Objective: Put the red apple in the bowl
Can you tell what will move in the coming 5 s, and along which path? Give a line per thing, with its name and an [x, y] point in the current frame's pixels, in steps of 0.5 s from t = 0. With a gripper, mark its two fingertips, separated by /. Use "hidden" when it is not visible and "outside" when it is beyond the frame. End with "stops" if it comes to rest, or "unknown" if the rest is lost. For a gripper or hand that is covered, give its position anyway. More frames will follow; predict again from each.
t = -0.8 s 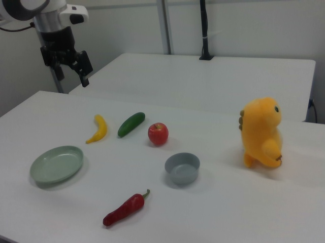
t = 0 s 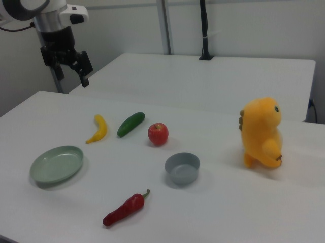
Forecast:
red apple: [158, 134] [158, 134] [158, 134] [158, 134] [158, 134] [158, 134] [158, 134] [158, 134] [158, 134] [158, 133] [160, 127]
gripper: [86, 85]/[64, 80] [88, 86]/[65, 81] [89, 93]/[67, 87] [118, 93]/[97, 87] [142, 95]/[122, 88] [154, 108]/[136, 101] [158, 116]/[140, 110] [163, 121]/[146, 117] [166, 126]/[149, 122] [168, 131]/[152, 129] [168, 131]/[155, 130]

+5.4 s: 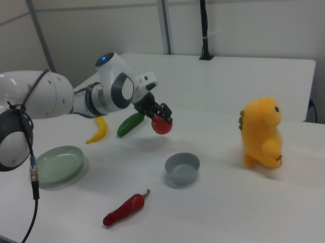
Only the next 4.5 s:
red apple: [162, 123] [154, 105] [161, 119] [169, 136] [175, 149] [176, 157] [178, 166] stops
gripper: [171, 122]/[157, 121] [164, 103]/[151, 100] [163, 105]/[148, 103] [181, 128]/[161, 128] [190, 148]/[170, 148] [195, 154]/[175, 154] [196, 150]/[173, 151] [191, 131]/[168, 126] [156, 108]/[139, 98] [108, 105]/[92, 94]

